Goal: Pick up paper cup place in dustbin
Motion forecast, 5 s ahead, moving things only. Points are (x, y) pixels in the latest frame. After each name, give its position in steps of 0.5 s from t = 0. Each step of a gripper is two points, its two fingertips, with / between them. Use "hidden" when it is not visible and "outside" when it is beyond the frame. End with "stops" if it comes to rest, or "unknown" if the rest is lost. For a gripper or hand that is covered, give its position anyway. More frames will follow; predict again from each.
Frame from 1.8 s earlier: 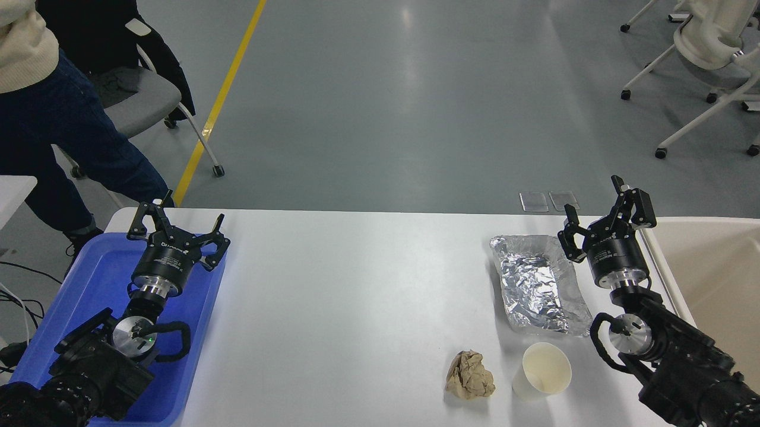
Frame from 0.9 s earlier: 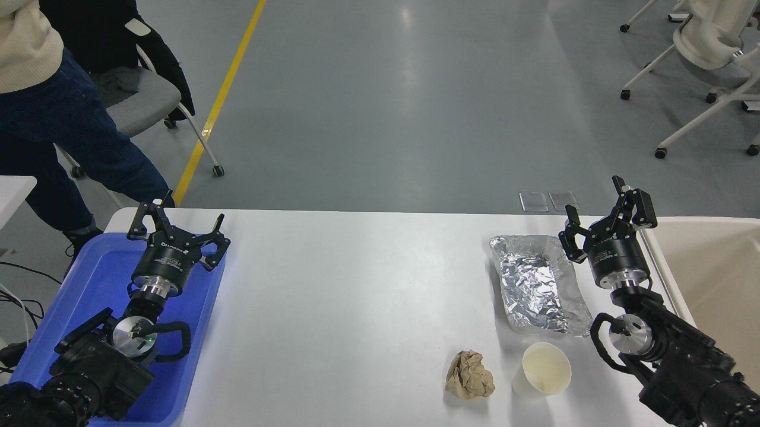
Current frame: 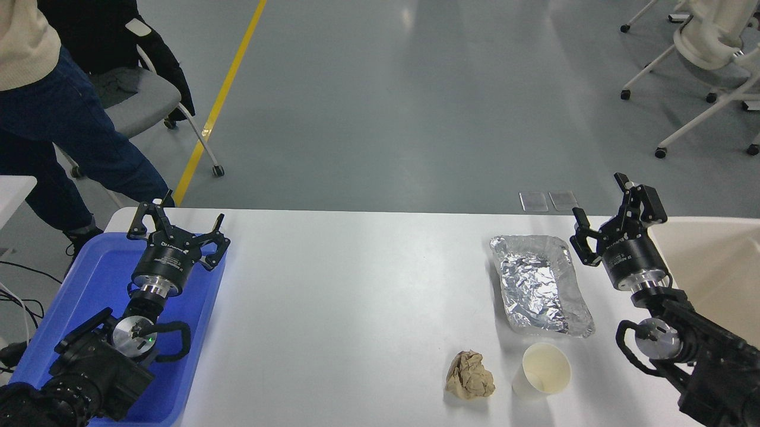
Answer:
robot's right gripper: (614, 173)/(574, 204) (606, 175)/(592, 214) (597, 206)/(627, 237) (595, 230)/(651, 234) (584, 230)/(641, 220) (574, 222)/(632, 218) (570, 276)/(624, 275) (545, 355)/(591, 355) (550, 363)/(592, 361) (558, 374)/(565, 374) (560, 373)/(560, 373)

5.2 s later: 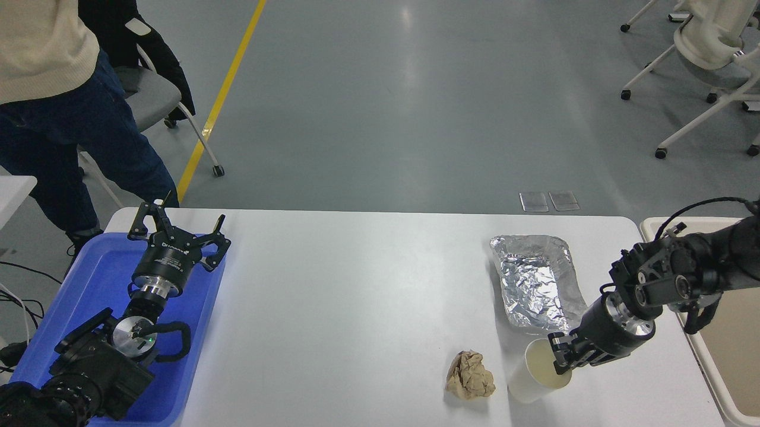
white paper cup: (540, 370) (567, 355) (603, 242) (612, 177) (621, 172) (704, 210) (752, 261) hidden hidden hidden hidden
robot's right gripper: (561, 374)/(561, 374) (602, 352)/(602, 352) (633, 256)/(633, 256) (645, 182)/(645, 182) (652, 176)/(652, 176) (745, 223)/(745, 223) outside outside outside outside outside

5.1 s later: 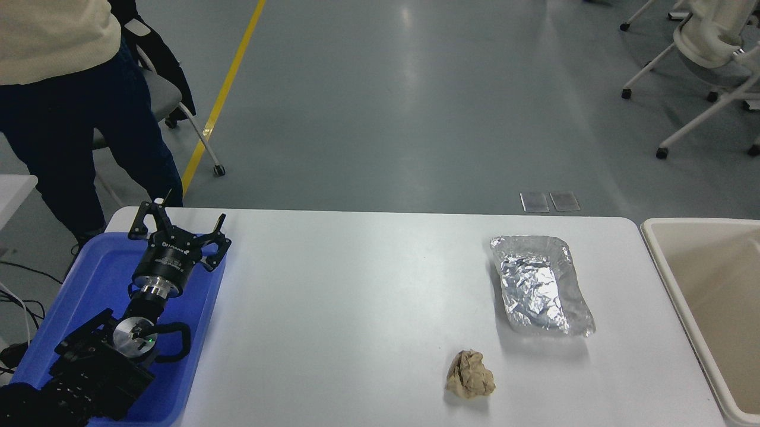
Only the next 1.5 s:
robot's right gripper: outside (756, 255)/outside (671, 269)/(733, 282) (619, 239)/(687, 234)

